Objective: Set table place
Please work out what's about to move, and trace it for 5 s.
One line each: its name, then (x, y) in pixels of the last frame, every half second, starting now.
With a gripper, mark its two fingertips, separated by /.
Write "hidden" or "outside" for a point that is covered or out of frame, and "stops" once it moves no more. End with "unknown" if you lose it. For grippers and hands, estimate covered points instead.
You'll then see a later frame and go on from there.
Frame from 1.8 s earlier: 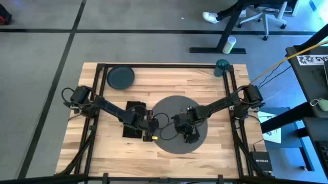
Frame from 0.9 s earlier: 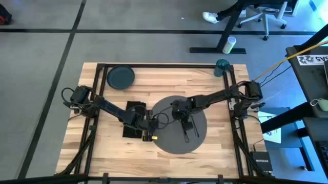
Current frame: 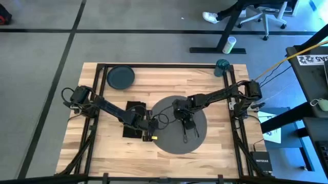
dark teal plate: (120, 77) (120, 77) (120, 77) (120, 77) (119, 77) (118, 77) (122, 78) (126, 79) (138, 89) (154, 108) (162, 116)
left gripper: (152, 125)/(152, 127) (148, 122)/(148, 127) (139, 102)/(140, 110) (127, 84)/(130, 92) (123, 80)/(127, 87) (122, 82)/(124, 86) (124, 85)/(125, 87) (127, 87)/(127, 89) (134, 96)/(134, 98) (146, 112)/(145, 114) (154, 119)/(152, 121)
right gripper: (181, 118)/(184, 118) (179, 117)/(182, 117) (178, 116)/(182, 115) (178, 114)/(182, 114) (178, 114)/(182, 113) (178, 114)/(182, 113) (178, 113)/(183, 113) (179, 112)/(183, 112) (191, 101)/(195, 100) (195, 97)/(199, 96) (196, 97)/(200, 96)

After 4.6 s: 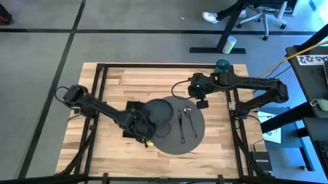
dark teal plate: (158, 112) (163, 117) (166, 120) (165, 119) stops
left gripper: (149, 116)/(148, 118) (155, 120)/(153, 122) (156, 122)/(154, 125) (155, 122)/(154, 124) (155, 120)/(150, 127) (155, 120)/(150, 128) (155, 119)/(150, 129) (154, 119)/(149, 128) (152, 119)/(150, 126) (151, 120)/(151, 124) (150, 120)/(150, 123)
right gripper: (195, 97)/(200, 96) (196, 97)/(200, 96) (196, 97)/(200, 96) (196, 97)/(201, 97) (196, 97)/(201, 97) (197, 97)/(201, 97) (200, 97)/(205, 97) (205, 99)/(208, 97) (209, 102)/(211, 97) (211, 105)/(213, 98) (203, 112)/(204, 105)

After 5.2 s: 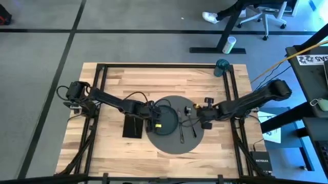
right gripper: (200, 116)/(200, 108) (197, 117)/(197, 111) (196, 117)/(196, 111) (196, 117)/(196, 112) (196, 117)/(196, 112) (196, 117)/(196, 112) (196, 117)/(196, 112) (192, 118)/(192, 113) (187, 118)/(187, 114) stops

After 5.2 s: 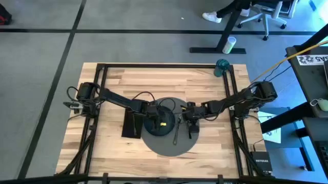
right gripper: (187, 118)/(187, 115) (188, 118)/(188, 115) (190, 118)/(189, 115) (185, 125)/(184, 121) (180, 129)/(179, 124) (180, 128)/(178, 125) (180, 128)/(179, 126) (180, 128)/(179, 126) (181, 125)/(180, 123) (182, 122)/(181, 120) (182, 121)/(181, 119)

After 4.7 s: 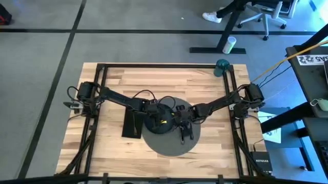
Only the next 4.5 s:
right gripper: (182, 121)/(181, 119) (182, 121)/(181, 119) (182, 121)/(181, 119) (182, 120)/(181, 118) (182, 120)/(181, 116) (190, 116)/(189, 110) (195, 116)/(194, 110) (196, 119)/(195, 113) stops

